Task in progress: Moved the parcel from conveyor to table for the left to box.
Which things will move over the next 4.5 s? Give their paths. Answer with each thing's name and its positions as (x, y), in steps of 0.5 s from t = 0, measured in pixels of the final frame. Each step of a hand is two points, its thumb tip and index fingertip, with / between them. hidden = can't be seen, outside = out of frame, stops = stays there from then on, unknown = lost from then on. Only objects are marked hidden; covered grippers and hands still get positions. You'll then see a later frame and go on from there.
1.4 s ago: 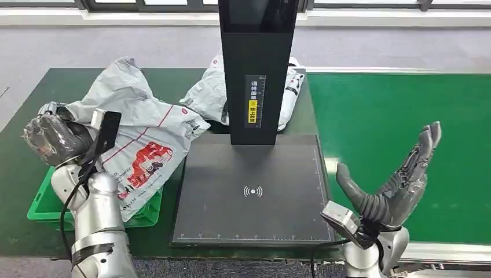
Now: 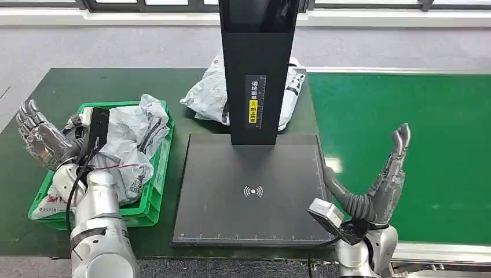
white plastic parcel with red print: (104, 163) (101, 159) (100, 162) (117, 168) (139, 167) (136, 166) stops
left robot hand: (75, 118)/(32, 101) (57, 115)/(13, 117) (37, 109)/(1, 128) (57, 108)/(21, 108) (112, 119)/(59, 80) (112, 127)/(65, 92) (95, 131)/(40, 99) (74, 134)/(11, 111) (59, 138)/(0, 134) (56, 125)/(0, 144)
right robot hand: (325, 166)/(397, 131) (325, 167)/(394, 131) (330, 168)/(399, 134) (340, 169)/(412, 138) (341, 169)/(412, 138) (339, 169)/(409, 138) (337, 170)/(406, 139) (337, 170)/(405, 139) (338, 170)/(406, 139) (344, 174)/(419, 144)

